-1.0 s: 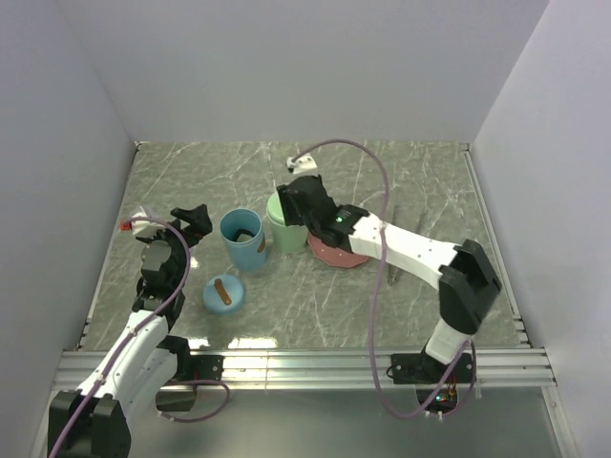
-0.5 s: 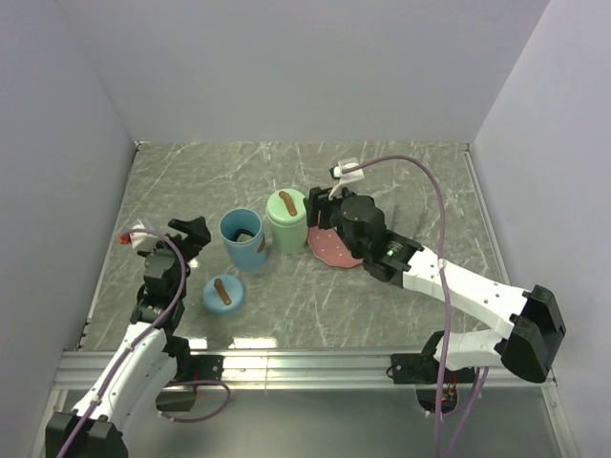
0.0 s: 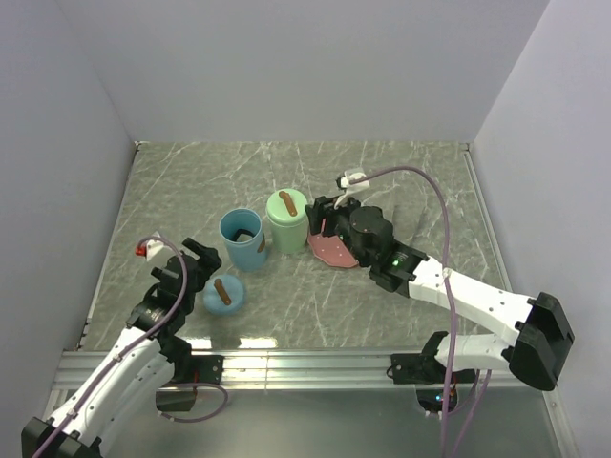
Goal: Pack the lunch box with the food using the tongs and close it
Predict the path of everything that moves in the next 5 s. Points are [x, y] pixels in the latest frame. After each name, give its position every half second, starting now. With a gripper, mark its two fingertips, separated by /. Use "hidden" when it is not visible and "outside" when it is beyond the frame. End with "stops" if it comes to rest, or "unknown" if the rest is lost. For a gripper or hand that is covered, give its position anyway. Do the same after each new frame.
blue lid with brown strap: [223, 294] [223, 294] [223, 294] [223, 294] [223, 293] [217, 270] [199, 244] [240, 213] [250, 208] [243, 215] [241, 221]
robot's left gripper: [193, 267]/[214, 250] [207, 288]/[228, 273] [210, 295]/[228, 279] [213, 290]/[225, 280] [219, 286]/[219, 286] [209, 264]/[209, 264] [191, 240]/[191, 240] [235, 203]/[235, 203] [245, 199]/[245, 199] [240, 206]/[240, 206] [238, 215]/[238, 215]
robot's right gripper: [306, 206]/[326, 200] [314, 215]/[333, 209] [322, 214]/[341, 208] [327, 214]/[346, 208] [331, 215]/[350, 210] [330, 216]/[349, 211] [326, 217]/[346, 212] [330, 213]/[349, 209] [335, 212]/[354, 208] [341, 212]/[359, 209] [342, 211]/[360, 208]

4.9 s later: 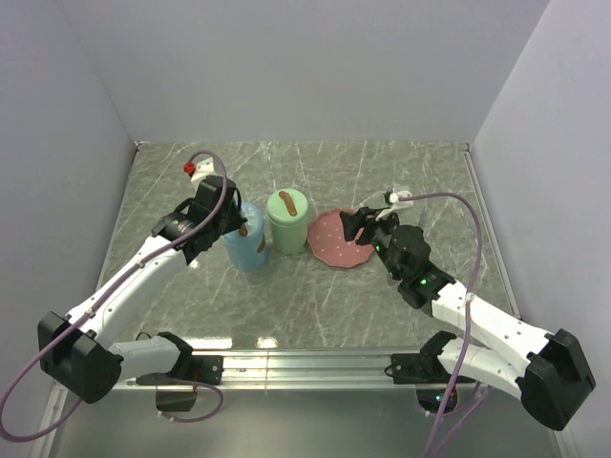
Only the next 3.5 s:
robot's left gripper: [239, 214]/[239, 214] [233, 215]/[233, 215] [237, 210]/[237, 210] [240, 207]/[240, 207] [233, 212]/[242, 208] [221, 210]/[244, 201] [182, 219]/[206, 205] [164, 224]/[188, 205]
robot's right gripper: [342, 211]/[360, 208] [343, 212]/[362, 209] [343, 213]/[361, 210] [341, 214]/[359, 211] [339, 216]/[357, 214] [337, 219]/[355, 216] [353, 214]/[372, 214] [384, 202]/[404, 207]

